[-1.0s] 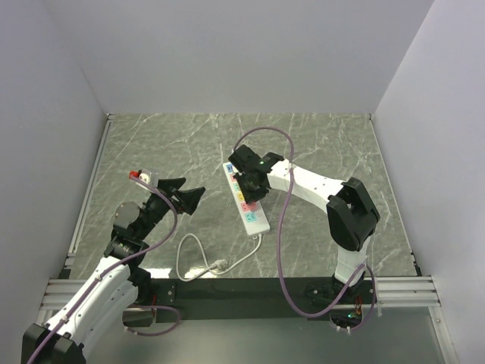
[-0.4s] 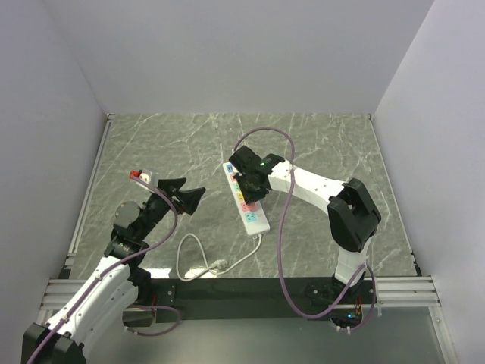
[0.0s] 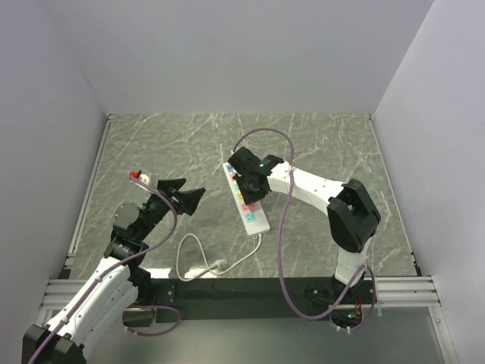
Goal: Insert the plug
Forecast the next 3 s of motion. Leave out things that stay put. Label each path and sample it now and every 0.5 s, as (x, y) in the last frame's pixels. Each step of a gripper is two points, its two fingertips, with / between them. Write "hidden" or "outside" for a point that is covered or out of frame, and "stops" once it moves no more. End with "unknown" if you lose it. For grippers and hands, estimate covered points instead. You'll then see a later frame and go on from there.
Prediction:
white power strip: (246, 198) (238, 197) (232, 196) stops
pink plug adapter: (251, 201) (242, 200) (236, 199) stops
robot's left gripper: (185, 179)/(203, 188) (185, 180)/(203, 188) (185, 180)/(204, 189) (183, 181)/(202, 187) (179, 179)/(200, 182) (156, 178)/(180, 173) (145, 177)/(168, 168)
robot's right gripper: (248, 206)/(251, 204) (241, 207)/(245, 206) (235, 204)/(239, 203) (229, 210)/(242, 204) (239, 195)/(260, 187) (287, 175)/(310, 175) (298, 166)/(321, 168)

